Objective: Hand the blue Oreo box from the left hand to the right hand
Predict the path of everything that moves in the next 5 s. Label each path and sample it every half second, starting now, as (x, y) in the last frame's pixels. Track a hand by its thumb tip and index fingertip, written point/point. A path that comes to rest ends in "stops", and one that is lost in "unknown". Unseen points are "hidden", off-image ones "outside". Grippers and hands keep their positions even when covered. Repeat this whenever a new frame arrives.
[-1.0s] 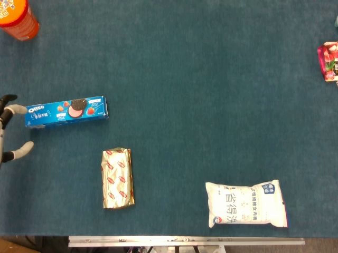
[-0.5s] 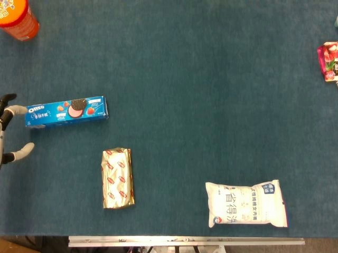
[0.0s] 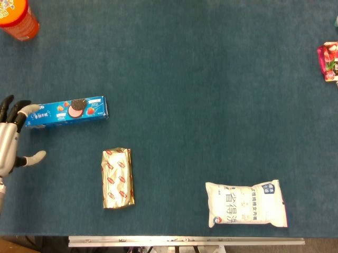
blue Oreo box: (67, 112) (67, 112) (67, 112) (67, 112) (67, 112) (67, 112) (67, 112) (67, 112) (67, 112) (69, 111) (76, 106)
left hand: (45, 153)/(39, 107) (58, 148)/(54, 101) (59, 142)/(56, 96) (55, 143)/(51, 98) (52, 137)/(46, 95) (50, 135)/(44, 97) (47, 133)/(41, 99) (43, 129)/(37, 101) (43, 130)/(36, 103) (46, 129)/(38, 107) (54, 125)/(45, 103)

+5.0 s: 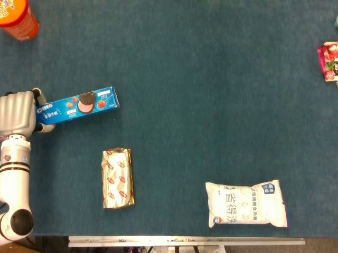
blue Oreo box: (76, 106) (103, 111) (138, 115) (158, 113) (171, 114) (184, 119) (189, 120) (192, 122) (195, 124) (197, 125) (198, 123)
left hand: (54, 125)/(45, 103) (79, 128)/(71, 104) (111, 128)/(106, 103) (130, 126)/(127, 100) (142, 126)/(140, 101) (154, 129)/(152, 104) (159, 131)/(157, 106) (163, 133)/(161, 107) (166, 135)/(164, 110) stops
right hand: outside outside (304, 125)/(304, 86) (270, 130)/(267, 89) (251, 135)/(247, 91) (235, 136)/(231, 91) (228, 140)/(225, 94) (223, 140)/(222, 98) (222, 138)/(224, 106) (225, 138)/(228, 111) (227, 136)/(230, 109)

